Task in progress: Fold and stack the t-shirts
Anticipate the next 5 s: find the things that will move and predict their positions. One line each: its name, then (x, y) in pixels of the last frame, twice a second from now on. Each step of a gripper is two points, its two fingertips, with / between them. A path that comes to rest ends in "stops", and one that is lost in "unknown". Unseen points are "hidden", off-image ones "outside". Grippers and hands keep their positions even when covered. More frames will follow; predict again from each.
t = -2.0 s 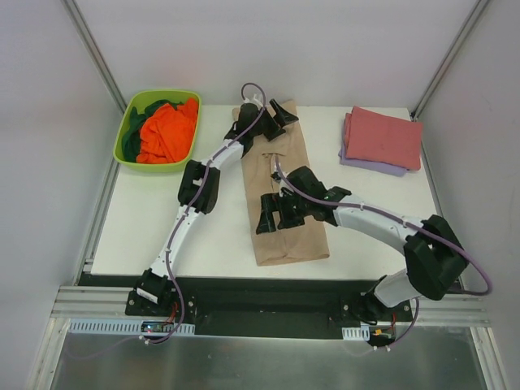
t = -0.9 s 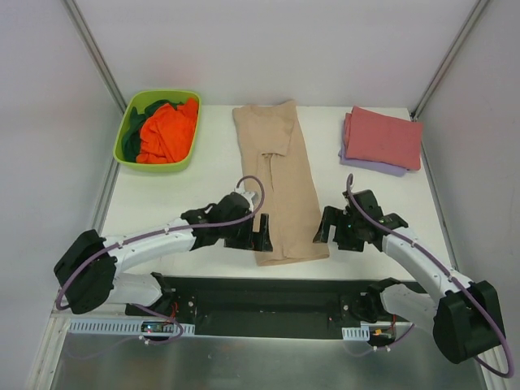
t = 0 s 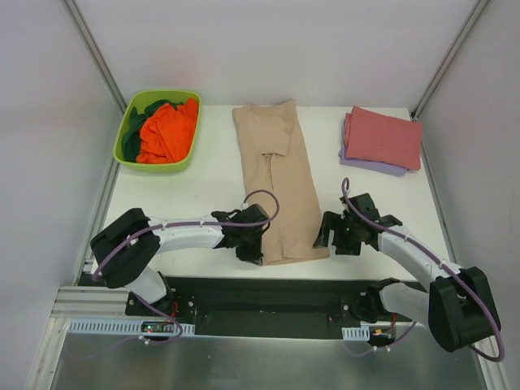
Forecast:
tan t-shirt: (281, 185) (281, 186) (279, 185) (278, 178) (276, 163) (277, 160) (277, 158) (277, 158) (276, 157) (280, 166) (282, 171)
robot's left gripper: (259, 262)/(261, 262) (260, 262)/(261, 262) (257, 269)/(258, 269) (259, 229)/(259, 229) (250, 181)/(251, 181) (247, 166)/(248, 166) (245, 165)/(247, 164) (237, 163)/(260, 157) (256, 202)/(278, 197) (247, 219)/(269, 212) (233, 226)/(257, 220)
robot's right gripper: (314, 246)/(335, 252) (323, 251)/(328, 253) (324, 261)/(324, 261) (318, 221)/(319, 221) (309, 170)/(309, 170) (305, 157)/(306, 157) (303, 155)/(303, 156) (295, 151)/(315, 159) (291, 178)/(309, 188) (295, 195)/(314, 205) (304, 206)/(325, 214)

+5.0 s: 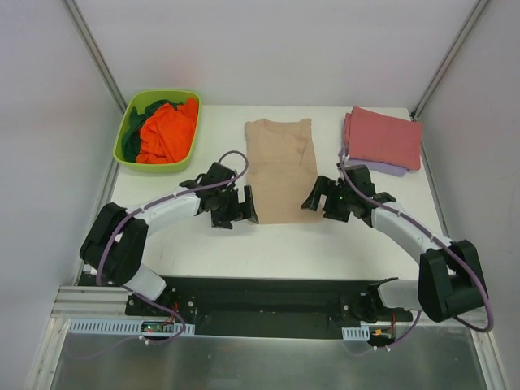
tan t-shirt: (282, 171) (282, 171) (282, 171) (280, 180) (281, 207) (283, 214) (284, 213) (284, 209) (284, 208) (284, 206) (284, 203)
robot's left gripper: (233, 226)/(258, 221) (248, 219)/(253, 218) (252, 219)/(253, 219) (251, 222)/(251, 222) (244, 238)/(245, 238) (243, 222)/(244, 222) (245, 189)/(246, 189) (250, 173)/(251, 173) (234, 166)/(256, 157) (260, 166)/(282, 161) (259, 174)/(279, 166)
robot's right gripper: (302, 207)/(323, 215) (311, 212)/(333, 221) (314, 213)/(331, 221) (318, 220)/(318, 220) (317, 249)/(317, 249) (324, 230)/(324, 230) (326, 200)/(326, 200) (325, 190)/(325, 190) (318, 169)/(330, 180) (303, 175)/(322, 182) (298, 175)/(315, 186)

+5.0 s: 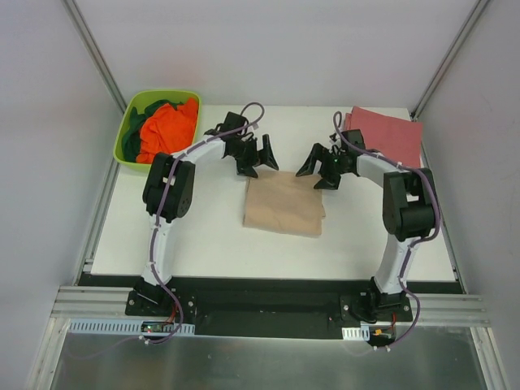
tan t-shirt: (284, 203) (284, 201) (282, 202) (280, 203) (279, 203) (279, 203) (279, 203) (273, 200) (302, 172) (340, 139) (357, 120)
robot's left gripper: (258, 175)/(278, 167) (253, 169)/(273, 160) (260, 211)/(281, 207) (252, 220)/(273, 215) (217, 187)/(243, 183) (189, 210)/(216, 201) (188, 211)/(214, 202) (184, 210)/(210, 200) (172, 212)/(200, 202) (164, 208)/(192, 195) (164, 204)/(193, 191)
robot's right gripper: (298, 175)/(315, 186) (301, 167)/(319, 178) (291, 202)/(307, 211) (295, 211)/(312, 220) (317, 171)/(340, 176) (301, 190)/(326, 194) (295, 200)/(316, 203) (294, 196)/(295, 196) (320, 159)/(320, 159) (357, 120)/(358, 119) (364, 102)/(365, 102)

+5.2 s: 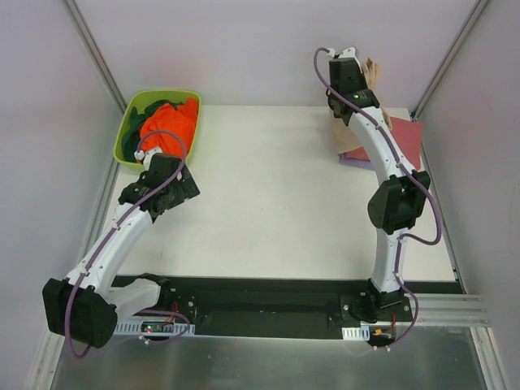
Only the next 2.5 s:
tan t-shirt: (359, 115) (367, 121) (376, 125) (379, 132) (382, 137) (382, 137)
robot's right gripper: (370, 97)/(371, 97) (382, 107)/(383, 107) (401, 114)/(402, 114) (404, 130)/(407, 131) (400, 124)/(426, 132) (366, 161)/(396, 166)

